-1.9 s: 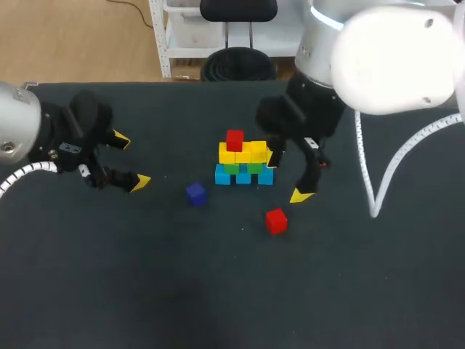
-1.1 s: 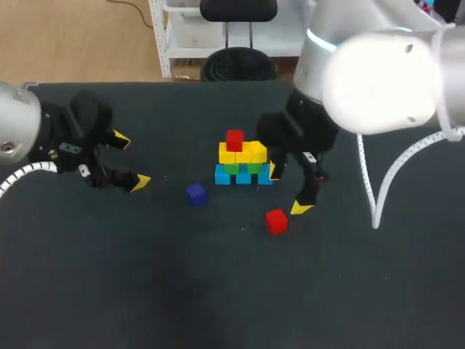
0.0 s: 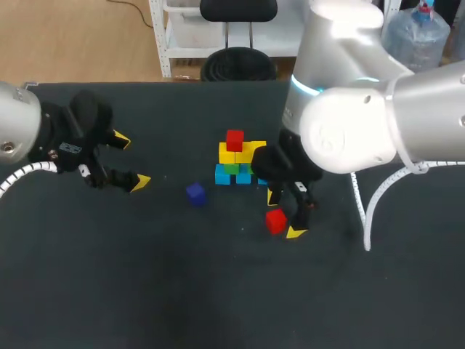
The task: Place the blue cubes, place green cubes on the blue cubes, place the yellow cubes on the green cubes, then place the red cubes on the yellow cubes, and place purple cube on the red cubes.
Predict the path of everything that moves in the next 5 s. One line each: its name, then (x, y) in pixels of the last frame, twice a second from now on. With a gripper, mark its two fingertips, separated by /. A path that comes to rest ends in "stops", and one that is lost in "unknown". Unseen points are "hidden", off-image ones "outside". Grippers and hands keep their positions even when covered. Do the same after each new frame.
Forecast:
red cube: (276, 222) (276, 222) (278, 213) (287, 187) (289, 171) (287, 155) (280, 149) (273, 145) (269, 142) (269, 142) (263, 140)
robot's right gripper: (291, 235)/(274, 205) (286, 229)/(276, 213) (283, 225)/(277, 214) (293, 194)/(290, 183) (294, 178)/(295, 165) (292, 164)/(293, 152) (283, 152)/(282, 140) (274, 149)/(273, 137) (272, 154)/(271, 143) (274, 149)/(272, 137) (270, 143)/(269, 131)

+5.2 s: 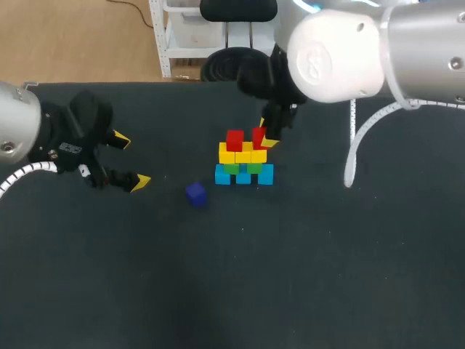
red cube: (261, 139) (257, 140) (255, 140) stops
robot's right gripper: (267, 144)/(265, 133) (263, 145)/(261, 134) (261, 145)/(259, 134) (258, 145)/(256, 134) stops

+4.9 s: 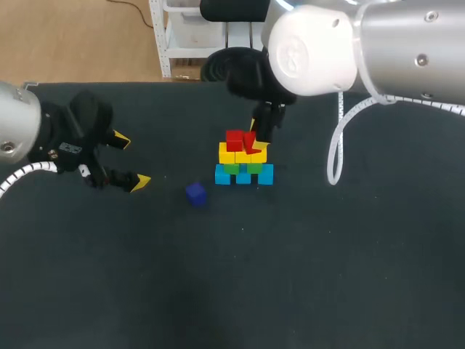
robot's left gripper: (126, 145)/(144, 180) (126, 145)/(144, 180) (126, 145)/(144, 180) (126, 145)/(144, 180) (126, 145)/(144, 180) (126, 145)/(144, 180) (126, 145)/(144, 180) (126, 145)/(144, 180) (122, 145)/(141, 179) (117, 168)/(141, 202) (142, 171)/(170, 201)
robot's right gripper: (258, 147)/(256, 134) (255, 146)/(253, 134) (254, 145)/(253, 134) (252, 146)/(251, 133) (254, 143)/(252, 116) (277, 142)/(273, 109) (308, 164)/(300, 129) (333, 186)/(329, 147) stops

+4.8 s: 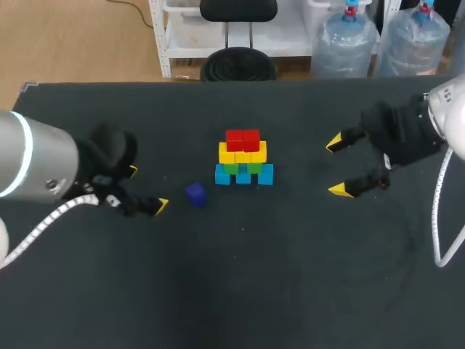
purple cube: (196, 194) (196, 194) (196, 194) (196, 194) (196, 194) (196, 194) (194, 185) (191, 169) (187, 153) (200, 139) (220, 129)
robot's left gripper: (132, 173)/(160, 204) (158, 175)/(186, 205) (173, 182)/(198, 210) (179, 181)/(202, 209) (181, 182)/(204, 208) (187, 181)/(204, 202) (194, 186)/(201, 195) (189, 174)/(194, 185) (187, 142)/(189, 154) (200, 128)/(201, 141) (220, 119)/(220, 131)

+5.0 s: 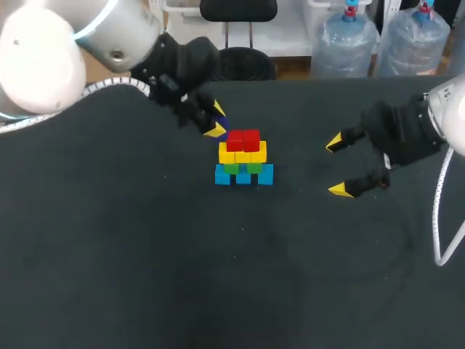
purple cube: (220, 129) (229, 128) (237, 126) (242, 126) (243, 127) stops
robot's left gripper: (220, 119)/(220, 131) (234, 114)/(234, 126) (242, 116)/(242, 127) (245, 117)/(245, 128) stops

